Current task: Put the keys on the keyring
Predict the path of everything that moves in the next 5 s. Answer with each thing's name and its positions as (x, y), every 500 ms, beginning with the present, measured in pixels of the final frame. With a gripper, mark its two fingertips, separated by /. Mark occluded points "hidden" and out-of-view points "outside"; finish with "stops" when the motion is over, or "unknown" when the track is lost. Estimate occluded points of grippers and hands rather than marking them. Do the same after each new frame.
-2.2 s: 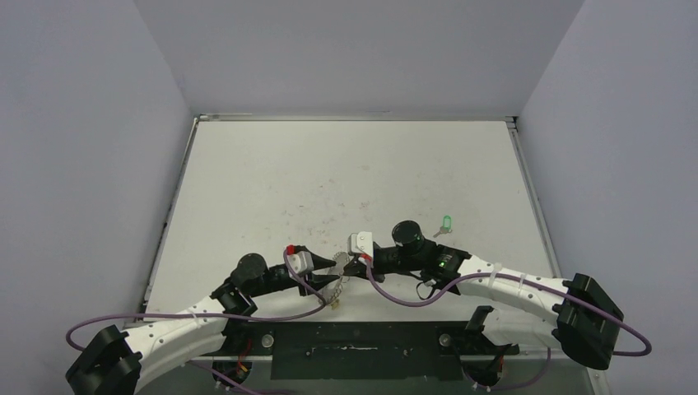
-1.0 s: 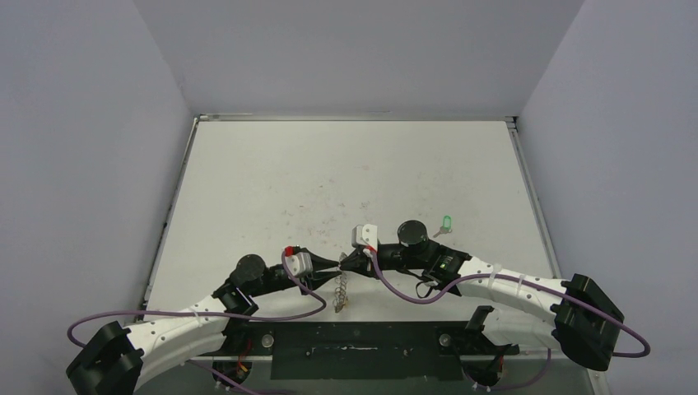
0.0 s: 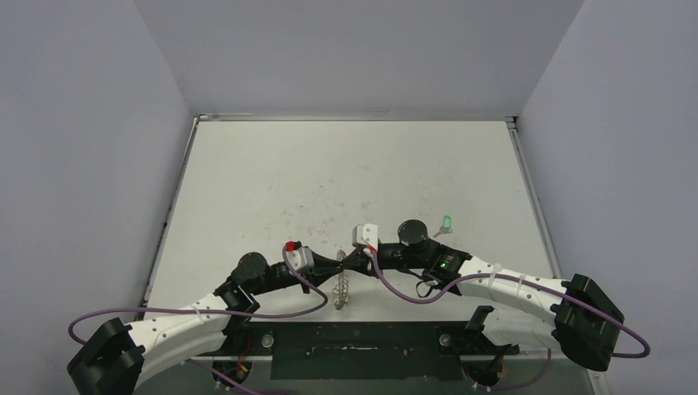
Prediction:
key with green tag: (445, 226) (445, 226) (445, 226) hidden (445, 226) (445, 226) (445, 226) (445, 224) (446, 222) (423, 226) (400, 237)
robot's right gripper: (340, 266)/(340, 263) (341, 266)/(341, 262) (338, 270)/(344, 235) (382, 207)/(414, 201) (448, 221)/(472, 234) (445, 222)/(453, 228) (448, 232)/(451, 234) (448, 231)/(457, 237) (448, 229)/(450, 230) (440, 227)/(442, 228) (394, 249)/(397, 249)

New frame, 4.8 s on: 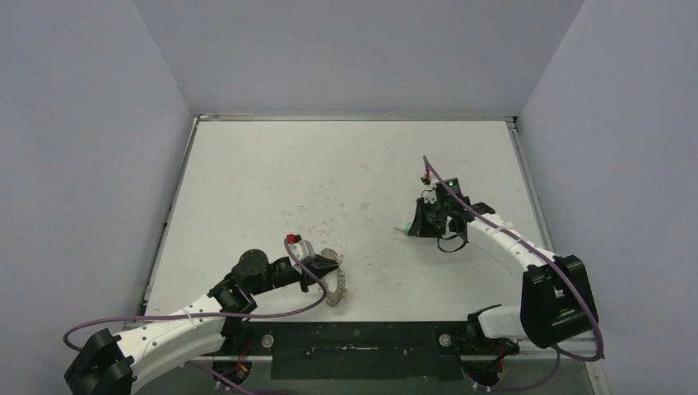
key with green tag: (406, 229) (386, 255) (386, 255) (386, 255) (386, 255) (386, 255) (386, 255) (385, 255) (385, 255) (385, 253) (376, 253)
robot's right gripper: (409, 234)/(411, 234) (392, 252)/(400, 250) (389, 253)/(403, 250) (384, 246)/(398, 245) (390, 254)/(398, 254) (389, 257)/(402, 257) (386, 254)/(396, 254) (391, 261)/(399, 260) (393, 259)/(398, 259) (394, 257)/(396, 257) (378, 251)/(380, 250)

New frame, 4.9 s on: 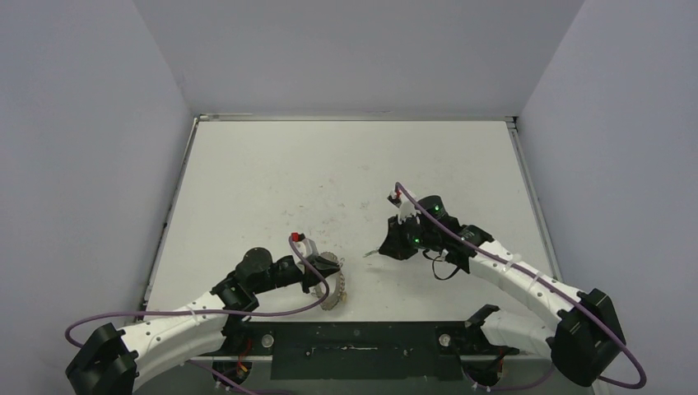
key with green tag: (376, 252) (364, 263) (348, 273) (346, 274) (346, 275) (346, 273) (346, 274) (346, 274) (345, 276) stops
robot's right gripper: (380, 250)/(382, 249) (362, 263)/(364, 261) (348, 270)/(349, 268) (346, 267)/(347, 265) (345, 265)/(347, 263) (349, 264)/(350, 262) (349, 268)/(365, 249) (355, 278)/(361, 252) (348, 279)/(348, 267) stops

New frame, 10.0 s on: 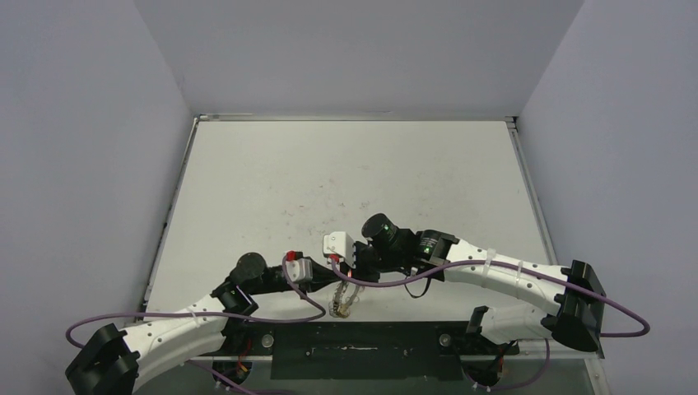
large metal keyring disc: (346, 289) (336, 276) (334, 276) (331, 276) (326, 278) (323, 279) (322, 280) (320, 280) (321, 280) (323, 277) (326, 273)
key with green tag: (346, 289) (341, 272) (341, 274) (340, 278) (340, 279) (338, 279) (337, 279) (338, 279) (344, 279) (347, 274) hidden
robot's left gripper: (343, 274)/(343, 277) (337, 266)/(337, 268) (336, 263)/(337, 266) (336, 265)/(337, 267) (335, 265)/(336, 268) (334, 266)/(335, 268) (334, 266)/(335, 268) (334, 266)/(335, 268) (341, 263)/(342, 265) (342, 253)/(344, 255) (312, 218)/(334, 229)
robot's right gripper: (344, 278)/(344, 273) (353, 269)/(356, 252) (342, 270)/(344, 259) (340, 267)/(341, 264) (341, 269)/(342, 266) (341, 267)/(342, 264) (342, 269)/(344, 260) (349, 272)/(357, 249) (364, 256)/(380, 233) (373, 248)/(392, 230) (402, 223)/(430, 217)

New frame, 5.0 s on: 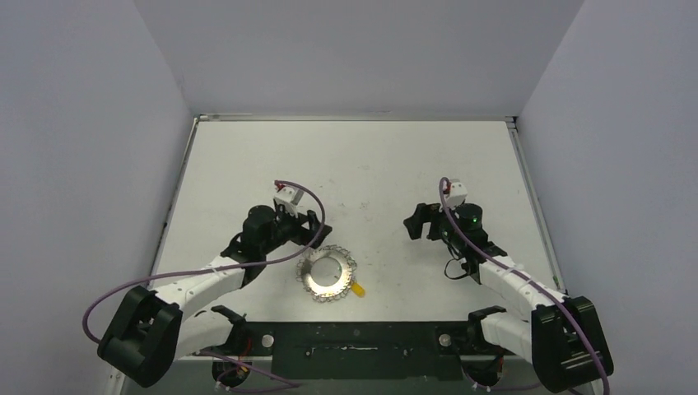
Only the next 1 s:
robot's left gripper: (308, 216)/(330, 227) (228, 213)/(262, 209) (218, 217)/(249, 213)
robot's right gripper: (405, 221)/(433, 216) (443, 213)/(478, 214) (450, 210)/(482, 213)

